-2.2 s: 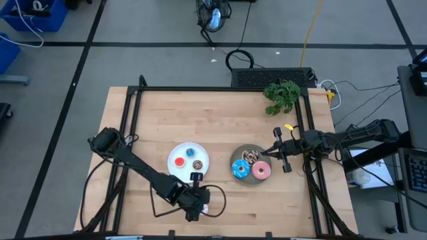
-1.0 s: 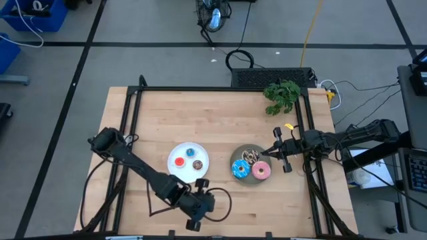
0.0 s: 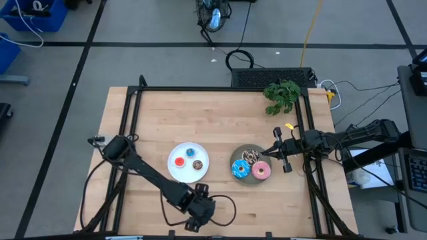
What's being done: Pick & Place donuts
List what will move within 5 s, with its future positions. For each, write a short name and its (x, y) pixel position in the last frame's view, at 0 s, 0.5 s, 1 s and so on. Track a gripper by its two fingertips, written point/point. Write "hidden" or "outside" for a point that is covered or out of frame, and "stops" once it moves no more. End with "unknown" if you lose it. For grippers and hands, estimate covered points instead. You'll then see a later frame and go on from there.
robot's left gripper: (208, 203)/(205, 219) (207, 204)/(203, 219) (206, 206)/(203, 217) (205, 211)/(204, 214) (206, 208)/(205, 212) (197, 194)/(196, 199) (192, 164)/(192, 169) (191, 167)/(191, 171) (189, 167)/(189, 170) (189, 168)/(190, 176) (193, 166)/(193, 179)

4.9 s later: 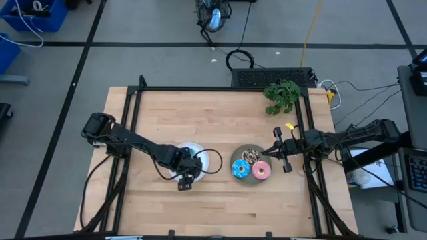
robot's left gripper: (192, 166)/(192, 179) (185, 169)/(183, 175) (182, 142)/(182, 143) (168, 128)/(168, 128) (167, 132)/(167, 132) (164, 135)/(164, 135) (167, 142)/(167, 142) stops
robot's right gripper: (262, 152)/(262, 152) (262, 152)/(262, 152) (262, 152)/(262, 152) (262, 151)/(262, 151) (267, 151)/(267, 151) (274, 146)/(274, 146) stops

